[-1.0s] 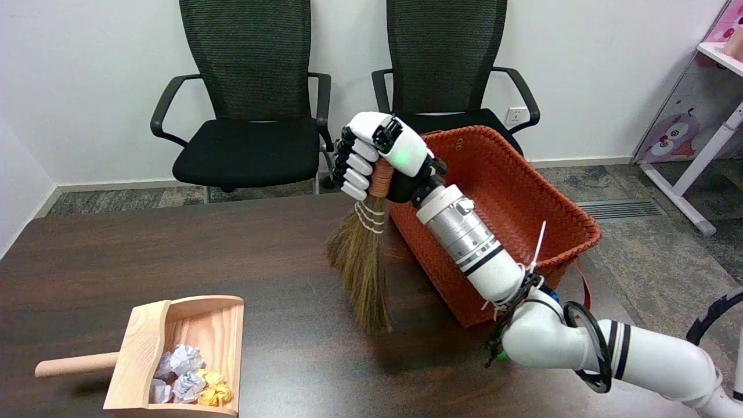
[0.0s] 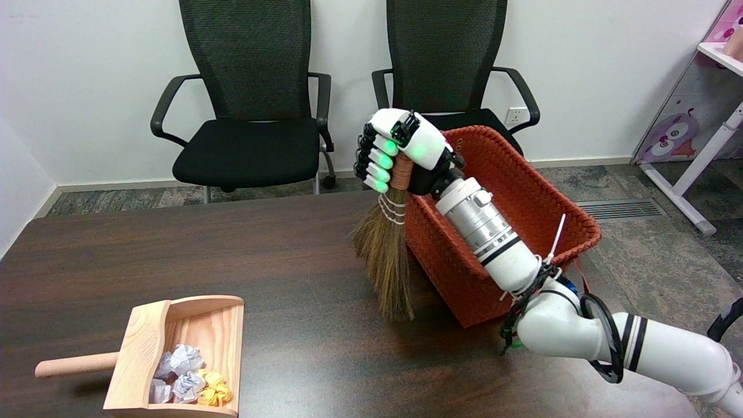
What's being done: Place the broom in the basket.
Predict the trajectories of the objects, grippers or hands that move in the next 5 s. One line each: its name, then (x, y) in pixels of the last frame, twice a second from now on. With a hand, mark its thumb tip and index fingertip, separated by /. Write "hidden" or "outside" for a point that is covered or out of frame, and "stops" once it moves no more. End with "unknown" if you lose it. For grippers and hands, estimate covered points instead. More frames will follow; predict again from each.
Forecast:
straw hand broom: (388, 238) (399, 204) (446, 111) (460, 131) (467, 168) (474, 204) (462, 229) (454, 242) (449, 246) stops
white five-fingered robot hand: (374, 128)/(396, 151) (390, 89)/(412, 115) (447, 11)/(468, 16) (462, 31)/(482, 39) (469, 66)/(490, 82) (474, 101)/(495, 124) (442, 140)/(463, 161) (417, 162)/(434, 185) (402, 163)/(378, 174) (417, 145)/(387, 146) (467, 106)/(434, 91)

